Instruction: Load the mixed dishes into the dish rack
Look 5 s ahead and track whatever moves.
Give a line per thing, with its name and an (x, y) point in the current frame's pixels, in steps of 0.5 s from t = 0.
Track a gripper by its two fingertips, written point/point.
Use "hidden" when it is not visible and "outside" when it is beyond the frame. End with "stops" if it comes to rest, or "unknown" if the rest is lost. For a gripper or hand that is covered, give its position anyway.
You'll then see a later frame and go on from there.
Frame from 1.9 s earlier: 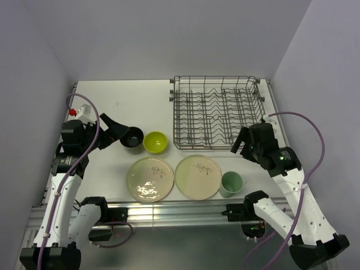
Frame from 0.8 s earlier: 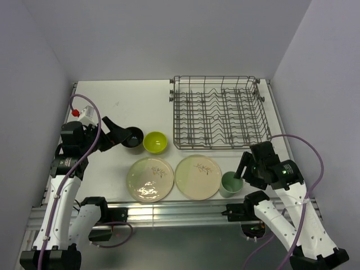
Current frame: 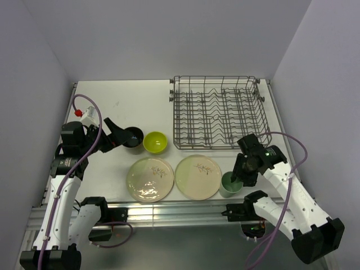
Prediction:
pale green cup: (231, 184) (229, 177) (214, 149) (182, 132) (171, 128) (168, 127) (173, 121) (178, 100) (185, 79) (185, 91) (192, 101)
robot's left gripper: (120, 140)/(132, 134) (121, 141)/(133, 135) (133, 136)/(139, 132) (158, 138)/(156, 135) (163, 134)/(157, 131) (164, 131)/(156, 127) (166, 128)/(162, 124) (168, 102)/(173, 97) (175, 80)/(186, 76) (176, 91)/(188, 89) (187, 103)/(199, 102)
robot's right gripper: (232, 181)/(242, 185) (239, 180)/(239, 180) (225, 151)/(225, 152) (188, 132)/(188, 132) (180, 128)/(180, 128) (177, 127)/(177, 127) (176, 125)/(179, 126) (209, 113)/(222, 121) (219, 122)/(235, 129) (219, 130)/(235, 137) (219, 132)/(236, 138)

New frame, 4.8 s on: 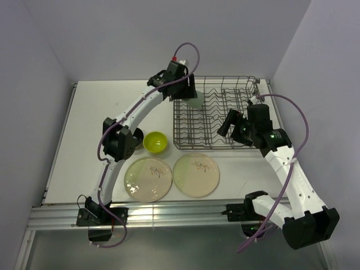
pale green cup: (192, 98) (191, 105) (190, 111) (190, 110) stops
robot's left gripper: (184, 98)/(196, 96) (183, 106)/(196, 106) (182, 110)/(194, 111) (182, 109)/(195, 110) (180, 110)/(197, 111) (175, 112)/(193, 113) (168, 104)/(188, 105) (129, 121)/(150, 117) (111, 127)/(131, 120) (111, 132)/(131, 124) (108, 132)/(127, 124)
robot's right gripper: (218, 131)/(235, 138) (218, 134)/(235, 140) (218, 135)/(234, 141) (217, 136)/(233, 142) (216, 136)/(232, 142) (215, 137)/(231, 143) (202, 143)/(219, 146) (169, 145)/(186, 146) (143, 147)/(159, 151) (141, 143)/(156, 139) (148, 150)/(162, 144)

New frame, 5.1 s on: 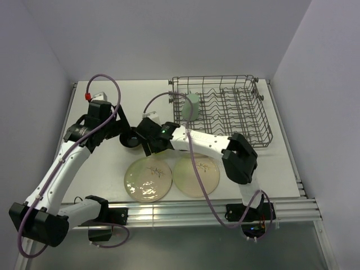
lime green bowl: (155, 142) (155, 142) (155, 142) (155, 142) (157, 143) (159, 145) (161, 139) (176, 136) (184, 136) (187, 138) (192, 137)
robot's left gripper: (108, 133)/(128, 126) (126, 143)/(140, 138) (140, 151)/(152, 145) (147, 154)/(155, 149) (148, 154)/(155, 150) (150, 150)/(151, 149) (148, 142)/(148, 142) (169, 137)/(169, 137) (175, 138)/(175, 138) (180, 140)/(180, 140) (185, 140)/(185, 140)
robot's right gripper: (150, 151)/(164, 146) (175, 132)/(193, 132) (196, 140)/(213, 140) (206, 142)/(223, 143) (207, 143)/(224, 144) (208, 145)/(226, 145) (203, 147)/(222, 146) (196, 141)/(212, 140) (190, 146)/(201, 141) (188, 143)/(200, 139) (189, 140)/(199, 138)

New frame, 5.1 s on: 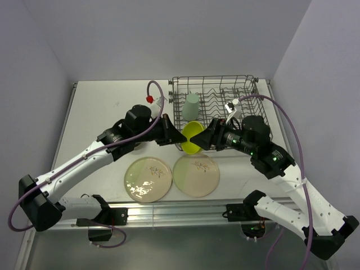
lime green bowl: (193, 137) (206, 134) (215, 134) (216, 134) (209, 145) (209, 143) (212, 142) (213, 141) (213, 141) (213, 141) (210, 139)
robot's left gripper: (186, 139)/(186, 139) (198, 135)/(198, 135) (206, 135)/(207, 135) (208, 135)/(208, 135) (202, 132)/(218, 130) (194, 129)/(211, 126) (182, 122)/(200, 119) (191, 136)/(205, 134) (202, 141)/(209, 140) (207, 142)/(207, 142) (203, 139)/(203, 138)
robot's right gripper: (190, 139)/(201, 138) (200, 136)/(211, 137) (211, 134)/(221, 136) (213, 134)/(223, 135) (212, 137)/(219, 137) (214, 137)/(221, 137) (218, 135)/(226, 136) (219, 135)/(227, 136) (217, 134)/(225, 135) (211, 133)/(225, 133) (212, 135)/(229, 138)

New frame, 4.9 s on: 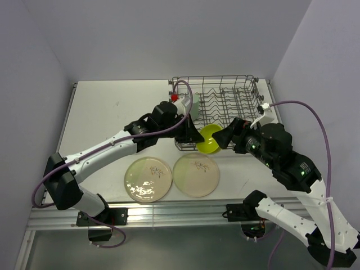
lime green bowl: (210, 139) (209, 136) (213, 134) (218, 132) (219, 133) (223, 134) (230, 131) hidden (237, 86) (241, 91) (244, 94)
robot's left gripper: (203, 139)/(203, 139) (203, 136)/(203, 136) (208, 135)/(208, 135) (214, 133)/(214, 133) (220, 133)/(228, 131) (218, 132)/(229, 130) (193, 119)/(207, 115) (170, 119)/(184, 116) (156, 131)/(170, 130) (151, 138)/(165, 139) (152, 142)/(166, 142)
robot's right gripper: (213, 133)/(230, 137) (209, 139)/(224, 143) (210, 136)/(222, 139) (215, 133)/(227, 136) (216, 133)/(228, 136) (220, 134)/(233, 138) (225, 134)/(239, 138) (225, 109)/(241, 113) (227, 92)/(241, 92) (235, 94)/(246, 91) (239, 95)/(248, 91)

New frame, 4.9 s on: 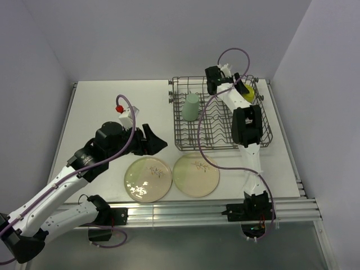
lime green bowl: (245, 93) (242, 96) (240, 97) (238, 99) hidden (237, 100) stops
black bowl: hidden hidden hidden hidden (132, 138) (132, 138) (132, 138) (133, 133) (135, 120) (154, 124) (170, 127)
robot's left gripper: (152, 142)/(166, 143) (152, 141)/(165, 141) (152, 142)/(165, 142) (149, 143)/(164, 142) (131, 136)/(149, 132) (108, 142)/(123, 134) (114, 148)/(128, 141) (124, 139)/(125, 139) (129, 124)/(129, 124) (156, 132)/(156, 131) (168, 131)/(168, 131)
robot's right gripper: (239, 95)/(248, 91) (236, 100)/(245, 95) (234, 99)/(244, 94) (227, 98)/(240, 93) (216, 95)/(233, 94) (195, 123)/(218, 122) (211, 135)/(231, 135) (211, 140)/(231, 140) (178, 144)/(195, 141) (169, 135)/(180, 134) (170, 135)/(183, 133)

